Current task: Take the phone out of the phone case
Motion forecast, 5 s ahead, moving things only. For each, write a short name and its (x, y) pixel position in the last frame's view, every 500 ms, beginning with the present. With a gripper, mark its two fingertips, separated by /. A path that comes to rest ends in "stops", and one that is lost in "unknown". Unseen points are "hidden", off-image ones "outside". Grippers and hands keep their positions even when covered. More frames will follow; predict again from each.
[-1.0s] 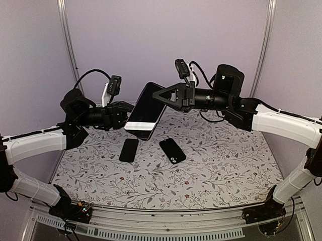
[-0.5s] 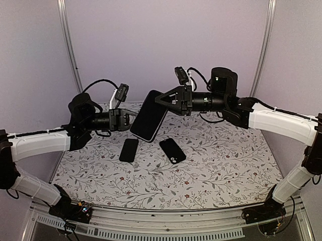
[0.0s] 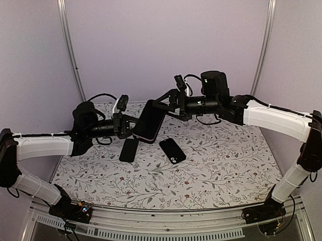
black smartphone: (150, 121) (146, 122) (144, 126) (144, 127) (145, 128) (147, 129) (150, 131) hidden (163, 172) (160, 175) (157, 180)
black phone case: (150, 122) (146, 123) (144, 127) (144, 128) (145, 128) (146, 129) (149, 131) (145, 130) (145, 144) (144, 156) (142, 158)
robot's left gripper: (146, 123)/(146, 123) (143, 124)/(143, 123) (141, 128)/(142, 127) (141, 128)/(142, 127) (142, 128)/(143, 127) (143, 129)/(143, 128) (146, 131)/(146, 130) (141, 131)/(142, 131) (141, 146)/(142, 145) (139, 159)/(144, 156) (134, 161)/(142, 157)
robot's right gripper: (154, 104)/(165, 112) (153, 122)/(170, 115) (147, 145)/(156, 125) (142, 137)/(149, 120) (140, 133)/(144, 123) (143, 129)/(144, 127) (145, 134)/(146, 132) (145, 143)/(146, 141) (160, 170)/(160, 168) (158, 178)/(159, 176) (156, 193)/(158, 189)

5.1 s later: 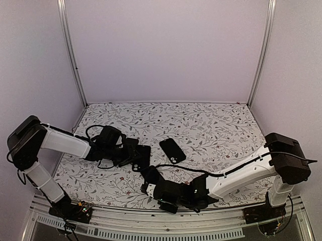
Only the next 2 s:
robot's left gripper: (133, 161)/(140, 156) (127, 153)/(138, 147) (100, 122)/(117, 117) (77, 119)/(97, 117) (74, 120)/(94, 119)
robot's right gripper: (159, 200)/(161, 195) (158, 200)/(168, 183) (182, 130)/(200, 123) (206, 119)/(224, 117) (207, 119)/(224, 117)

